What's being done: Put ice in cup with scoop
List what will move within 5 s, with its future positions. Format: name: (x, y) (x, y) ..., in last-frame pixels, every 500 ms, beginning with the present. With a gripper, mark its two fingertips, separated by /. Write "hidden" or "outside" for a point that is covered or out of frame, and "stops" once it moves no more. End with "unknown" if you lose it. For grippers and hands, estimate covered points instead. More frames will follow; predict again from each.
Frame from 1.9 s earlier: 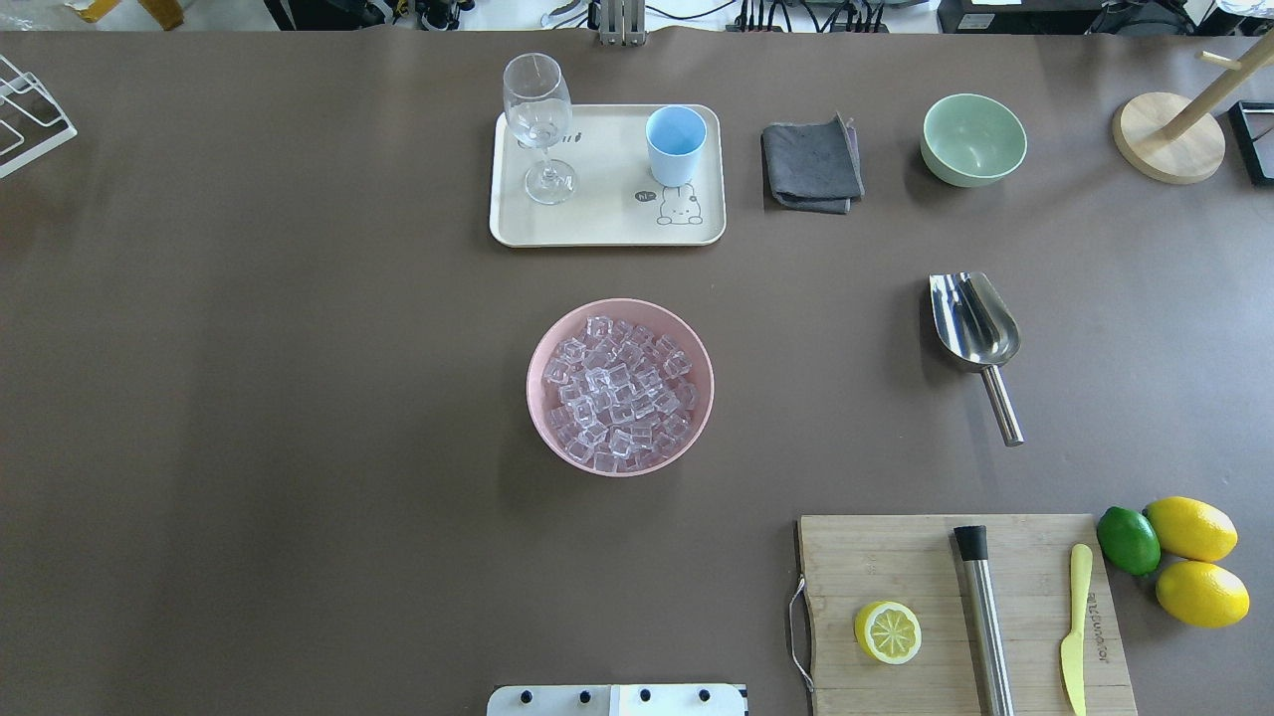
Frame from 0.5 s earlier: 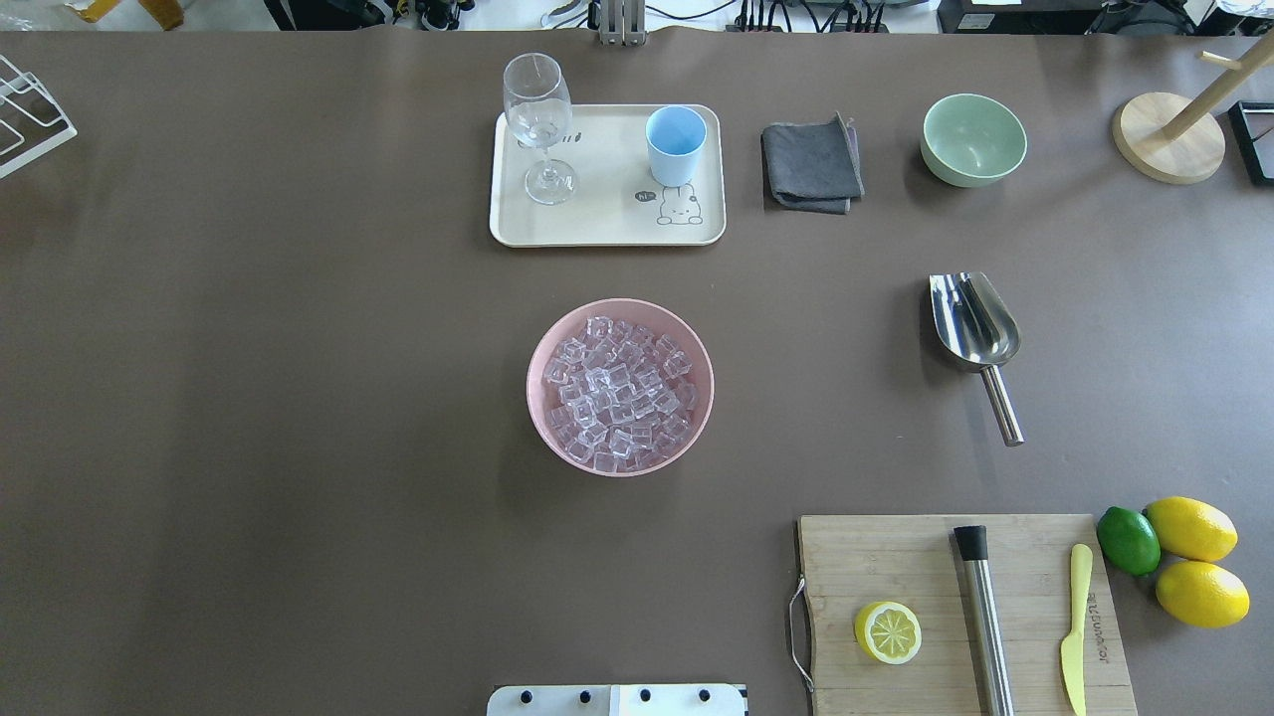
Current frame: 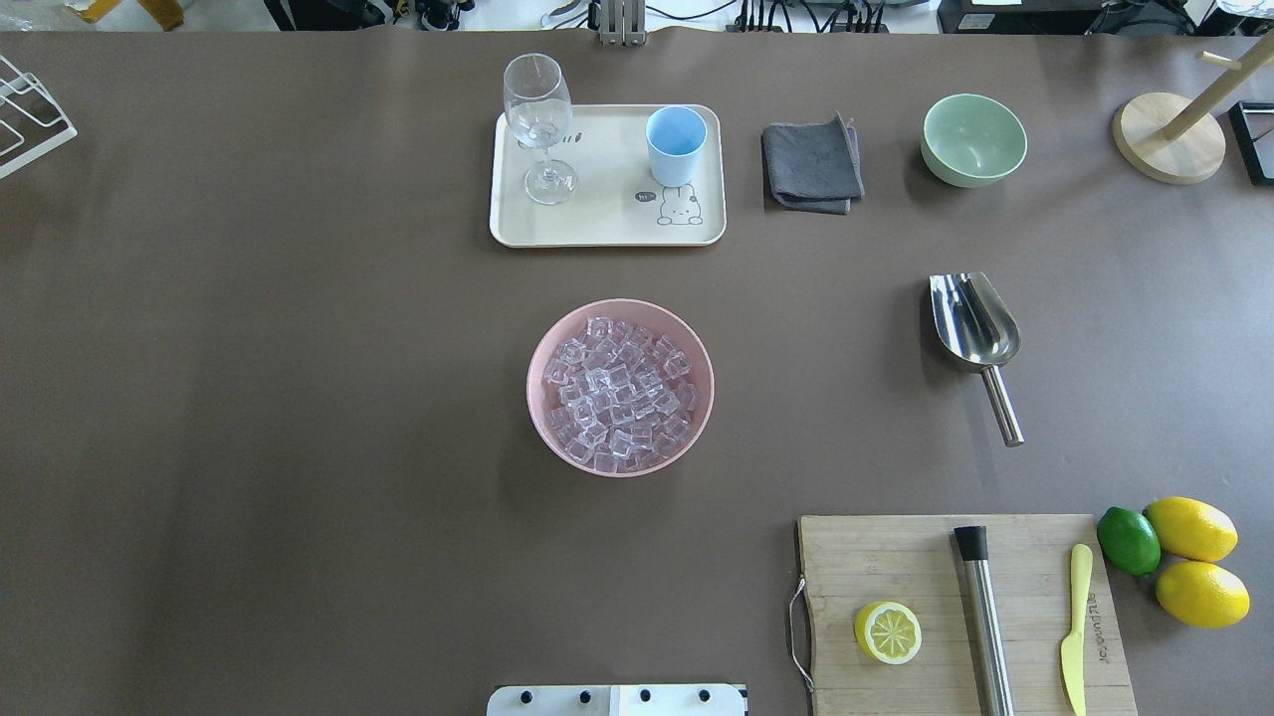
metal scoop: (977, 342) (977, 342) (977, 342) (977, 342) (977, 342) (977, 342) (976, 342) (972, 341) (976, 323) (943, 298) (917, 291)
robot's left gripper: outside outside/(38, 323) (175, 323)/(220, 356) (235, 343)/(269, 385) (309, 383)/(330, 436) (349, 394)/(362, 454) (416, 403)/(422, 466) (484, 409)/(487, 477) (520, 384)/(515, 457) (533, 379)/(526, 450) (535, 364)/(530, 434)
robot's right gripper: outside (1145, 266)/(1221, 266) (1001, 327)/(1072, 331) (971, 373)/(1042, 373) (954, 413)/(1025, 408) (962, 424)/(1016, 420) (976, 429)/(992, 428) (980, 416)/(997, 415) (995, 389)/(1011, 383) (991, 370)/(1004, 357) (1004, 364)/(1012, 347)

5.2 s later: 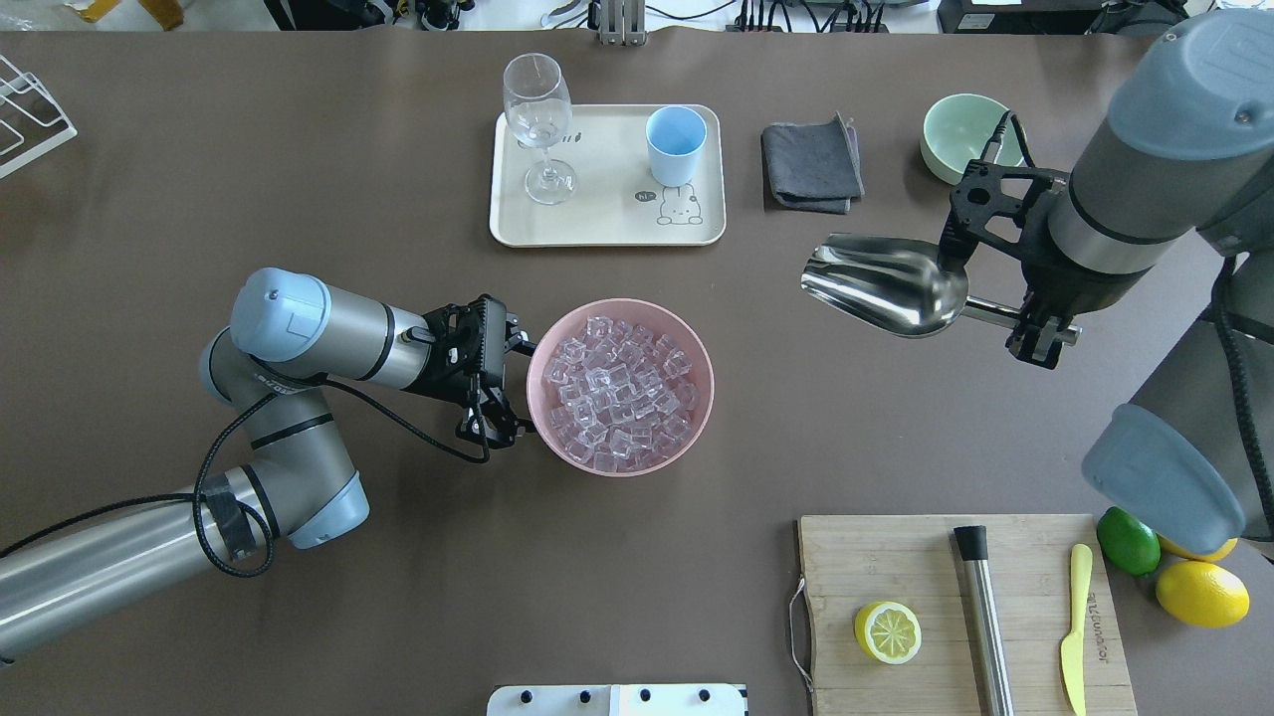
metal scoop: (912, 292) (923, 305) (879, 304) (789, 320) (769, 323) (756, 328) (725, 346) (714, 360) (697, 362) (685, 364) hidden
robot's left gripper: (542, 360)/(539, 429) (548, 363)/(545, 433) (551, 368)/(548, 437) (559, 376)/(554, 446) stops
robot's right gripper: (1016, 346)/(1021, 328) (1044, 318)/(1039, 297) (972, 301)/(965, 281) (913, 307)/(907, 289) (885, 309)/(879, 291) (853, 325)/(847, 308) (824, 339)/(820, 323) (811, 358)/(807, 341) (786, 358)/(784, 341) (760, 364)/(759, 347) (760, 370)/(760, 352)

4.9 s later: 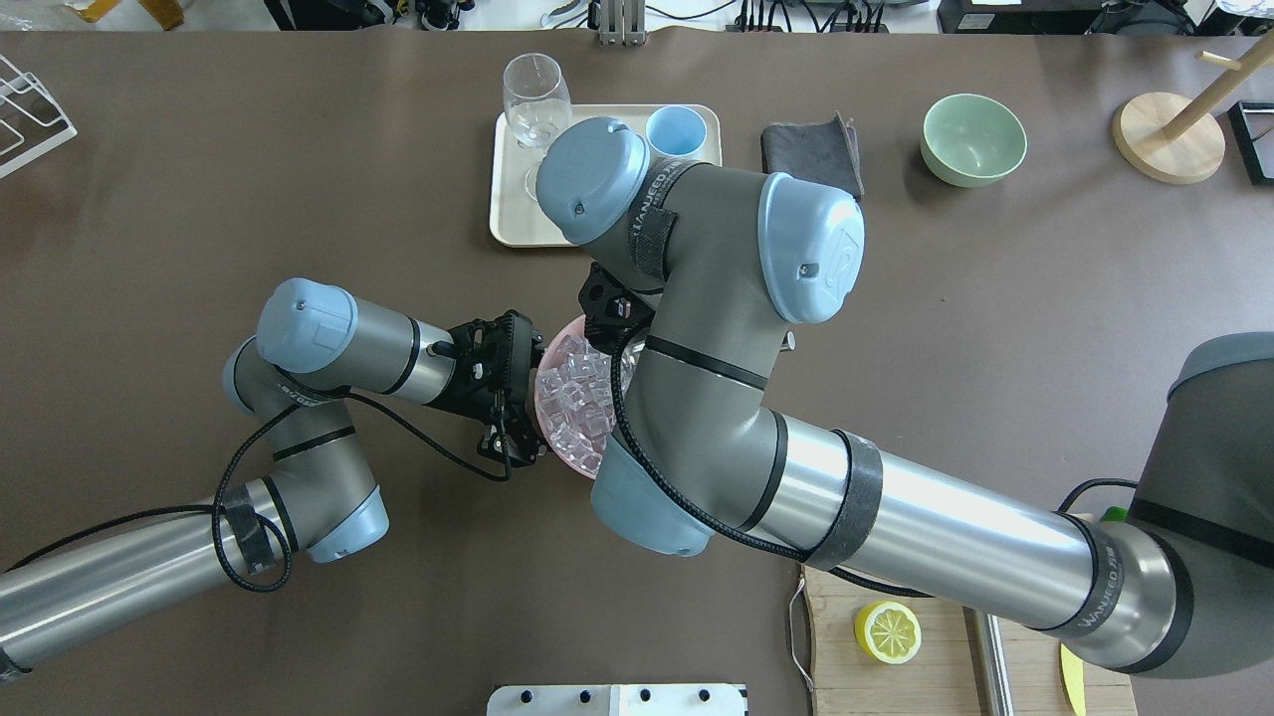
metal scoop: hidden hidden (663, 363) (654, 357) (672, 345) (689, 333) (702, 315) (719, 288) (764, 258) (767, 210) (768, 162)
pink bowl of ice: (627, 394) (629, 388) (638, 359) stops
small batch of clear ice cubes: (603, 390) (602, 385) (595, 361) (593, 351) (616, 330) (639, 310) (663, 297) (697, 280) (754, 254) (756, 204) (755, 154)
robot's left gripper: (565, 378)/(560, 449) (565, 378)/(560, 449) (564, 378)/(559, 449) (555, 373)/(552, 442) (553, 371)/(549, 439) (550, 367)/(545, 435) (532, 354)/(527, 422) (469, 338)/(465, 409) (396, 304)/(397, 377) (282, 249)/(301, 310) (108, 257)/(149, 295)
robot's right gripper: (762, 369)/(762, 352) (754, 371)/(755, 353) (752, 373)/(753, 355) (751, 382)/(753, 364) (773, 398)/(776, 380) (785, 391)/(791, 374) (764, 338)/(774, 322) (769, 343)/(779, 327) (827, 343)/(839, 331) (841, 283)/(855, 273) (818, 222)/(833, 213)

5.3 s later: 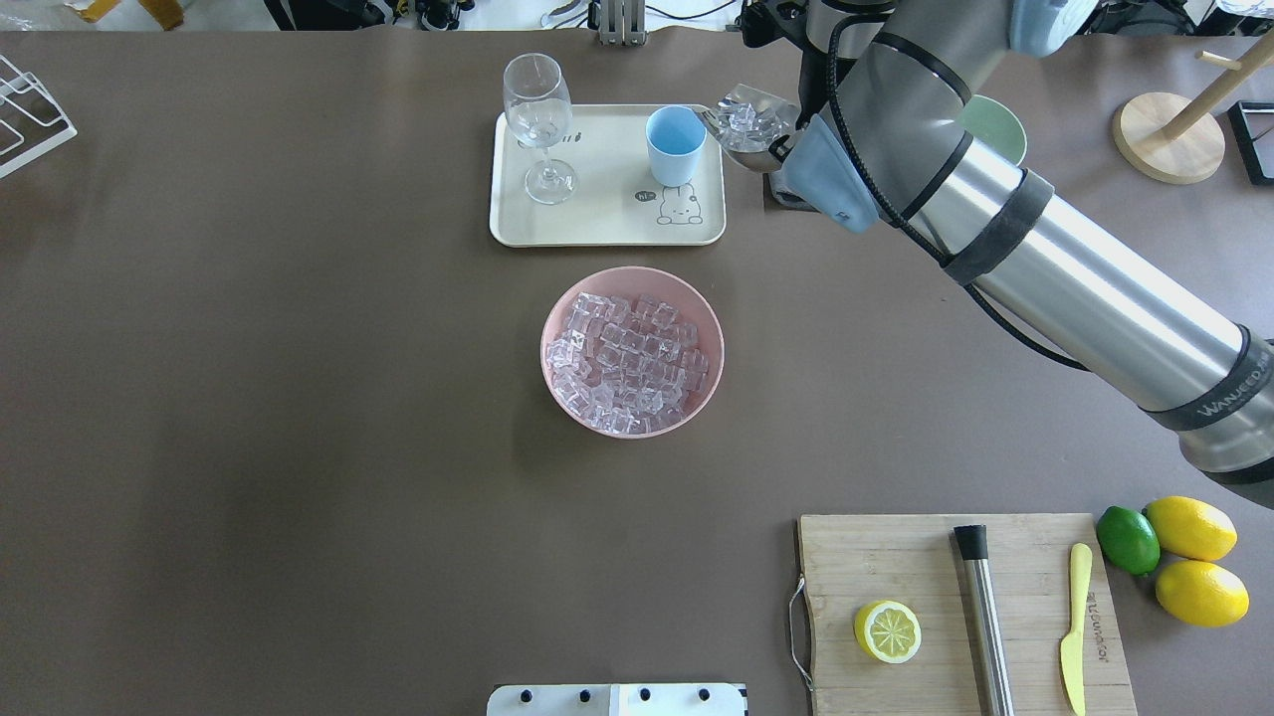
metal scoop: (768, 129) (761, 131) (752, 134) (747, 140) (744, 144) (742, 145) (837, 151) (983, 161) (1080, 186) (1106, 243) (1092, 309)
small batch of clear ice cubes: (754, 119) (735, 126) (711, 132) (685, 134) (672, 135) stops
robot's right gripper: (811, 206)/(826, 198) (802, 206)/(816, 198) (800, 212)/(814, 204) (798, 211)/(812, 203) (793, 208)/(808, 199) (807, 198)/(822, 189) (934, 196)/(950, 187) (1082, 245)/(1100, 239) (1125, 312)/(1143, 311) (1113, 368)/(1130, 369) (1085, 414)/(1101, 414)

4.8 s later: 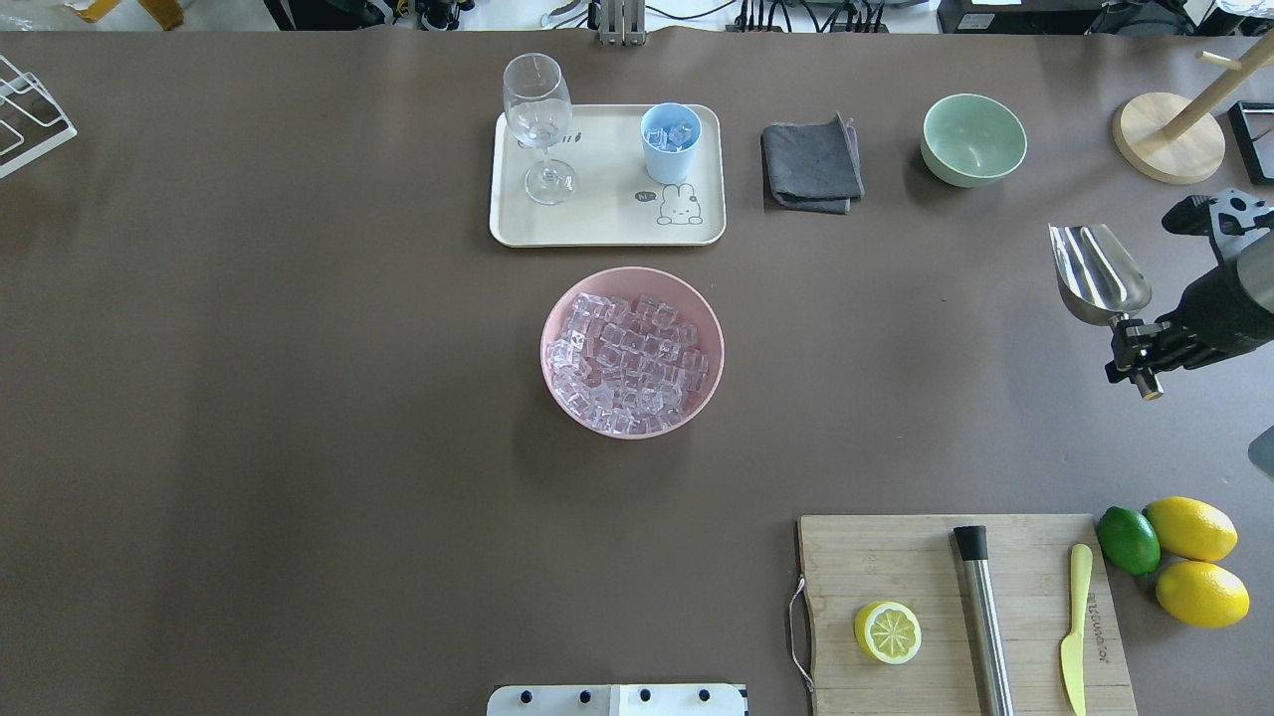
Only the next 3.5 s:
metal scoop: (1103, 292) (1075, 337) stops
robot's right gripper: (1090, 405)/(1107, 404) (1085, 422)/(1101, 421) (1088, 427)/(1108, 426) (1072, 419)/(1132, 416) (1089, 352)/(1164, 348) (1253, 284)/outside outside outside

